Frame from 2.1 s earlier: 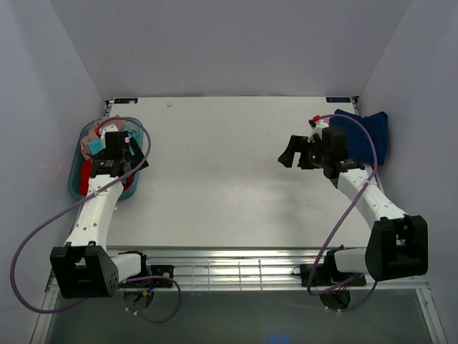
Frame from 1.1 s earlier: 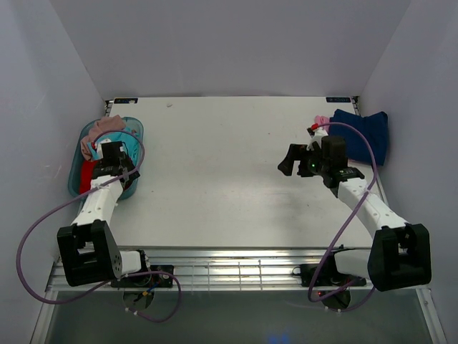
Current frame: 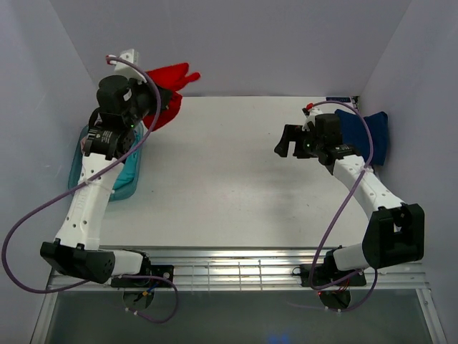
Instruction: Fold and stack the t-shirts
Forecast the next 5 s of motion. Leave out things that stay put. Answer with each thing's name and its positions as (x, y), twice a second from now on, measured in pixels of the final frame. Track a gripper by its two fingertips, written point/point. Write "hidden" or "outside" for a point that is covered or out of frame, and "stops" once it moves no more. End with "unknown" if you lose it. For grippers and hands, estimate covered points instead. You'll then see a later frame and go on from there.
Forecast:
red t-shirt: (163, 93) (241, 152) (240, 175) (241, 178) (240, 170) (230, 146) (236, 147) (253, 166) (269, 186) stops
robot's left gripper: (170, 91)/(170, 91) (236, 128)/(236, 128) (185, 184)/(203, 178) (200, 184)/(216, 180) (211, 189)/(226, 186) (220, 193)/(236, 192) (206, 179)/(222, 175) (192, 185)/(209, 179) (190, 190)/(208, 185) (187, 191)/(205, 186) (186, 195)/(204, 189)
robot's right gripper: (276, 149)/(296, 149) (286, 161)/(308, 160) (278, 180)/(298, 178) (252, 191)/(266, 188) (252, 183)/(252, 183) (233, 127)/(233, 127) (259, 167)/(267, 165) (237, 173)/(253, 166) (229, 200)/(238, 194) (225, 192)/(234, 185) (233, 187)/(233, 187)

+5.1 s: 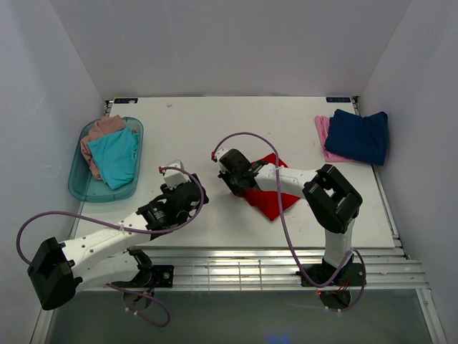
red t-shirt: (270, 187) (231, 167) (212, 151) (227, 180) (228, 181) (228, 181) (228, 181) (228, 181) (228, 180) (245, 156) (247, 129)
robot's left gripper: (186, 195)/(204, 189) (174, 197)/(190, 188) (164, 196)/(177, 187) (169, 195)/(188, 186) (157, 157)/(174, 149) (171, 149)/(183, 145) (166, 151)/(178, 147) (166, 153)/(176, 149) (170, 150)/(171, 150) (159, 132)/(159, 132) (134, 107)/(134, 107)
robot's right gripper: (233, 188)/(233, 188) (209, 107)/(209, 107) (281, 141)/(281, 141) (281, 169)/(301, 164) (235, 157)/(247, 152) (231, 143)/(242, 138) (227, 152)/(236, 148) (229, 151)/(231, 151) (232, 151)/(232, 151) (251, 120)/(251, 120) (303, 72)/(303, 72)

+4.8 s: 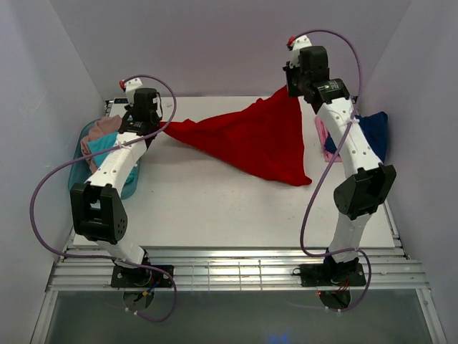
red t-shirt: (258, 137) (224, 113) (264, 144) (275, 206) (245, 207) (236, 208) (236, 208) (235, 205) (232, 193) (231, 190) (231, 189)
robot's left gripper: (145, 116)/(145, 116) (123, 97)/(123, 97) (99, 103)/(99, 103) (118, 123)/(118, 123) (153, 158)/(154, 157) (142, 149)/(158, 142) (166, 146)/(166, 146) (167, 152)/(167, 152) (161, 143)/(161, 143) (163, 139)/(166, 138) (154, 141)/(168, 136)
robot's right gripper: (290, 85)/(290, 85) (330, 67)/(330, 67) (399, 90)/(399, 90) (365, 99)/(365, 99) (284, 127)/(285, 127) (282, 118)/(291, 116) (288, 133)/(288, 133) (284, 154)/(284, 154) (279, 135)/(279, 135) (277, 130)/(283, 130) (276, 121)/(286, 121)

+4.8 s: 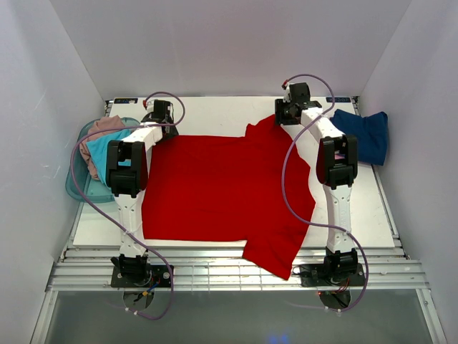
red t-shirt: (231, 189) (231, 189) (231, 189) (231, 189) (230, 189) (230, 191) (229, 196) (228, 200) stops
robot's left gripper: (157, 141)/(170, 136) (150, 139)/(163, 133) (149, 137)/(160, 132) (155, 134)/(155, 134) (155, 132)/(155, 132) (149, 138)/(149, 138) (147, 145)/(147, 145) (144, 153)/(144, 153) (144, 164)/(144, 164) (142, 176)/(148, 174) (148, 155)/(148, 155)
robot's right gripper: (275, 123)/(285, 123) (275, 123)/(284, 123) (272, 123)/(280, 123) (271, 126)/(271, 126) (275, 125)/(275, 125) (274, 126)/(274, 126) (274, 143)/(274, 143) (279, 156)/(279, 156) (280, 171)/(280, 171) (281, 184)/(287, 183) (289, 175)/(289, 175)

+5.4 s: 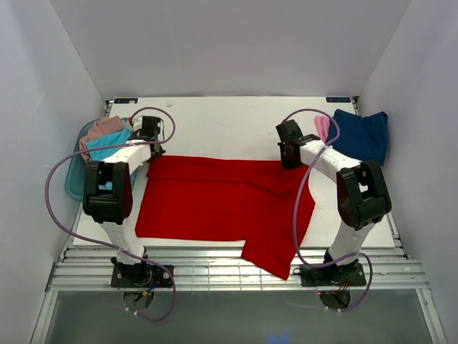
red t-shirt: (229, 203) (230, 202) (234, 190) (236, 183) stops
robot's left gripper: (154, 157)/(154, 157) (156, 161)/(156, 161) (157, 155)/(157, 155) (161, 148)/(161, 148) stops
robot's right gripper: (291, 167)/(291, 167) (301, 168)/(301, 168) (301, 153)/(301, 153) (289, 134)/(296, 134) (252, 130)/(259, 129) (257, 147)/(265, 145) (260, 152)/(260, 152) (255, 160)/(256, 160) (258, 161)/(266, 158) (276, 158)/(284, 156) (271, 150)/(278, 148)

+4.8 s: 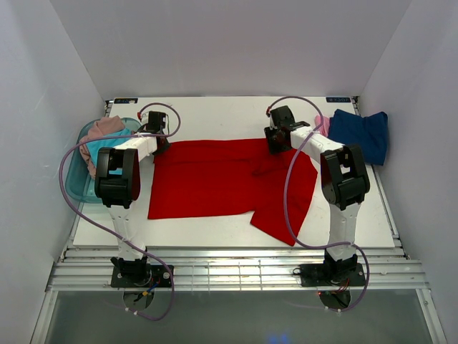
red t-shirt: (236, 181) (236, 181) (236, 181) (236, 181) (236, 186) (235, 186) (235, 186) (236, 186) (237, 186) (238, 183) (235, 167)
robot's left gripper: (161, 151)/(161, 151) (161, 151)/(161, 151) (161, 151)/(161, 151) (161, 151)/(161, 151) (162, 151)/(162, 151) (162, 151)/(162, 151) (159, 150)/(159, 150) (159, 151)/(159, 151) (159, 152)/(159, 152) (159, 150)/(159, 150) (160, 137)/(160, 137)
robot's right gripper: (272, 152)/(279, 150) (271, 150)/(277, 148) (274, 154)/(274, 154) (278, 163)/(278, 163) (279, 190)/(279, 190) (287, 176)/(296, 174) (296, 159)/(296, 159) (295, 153)/(295, 153) (304, 151)/(304, 151) (303, 148)/(303, 148) (300, 136)/(300, 136)

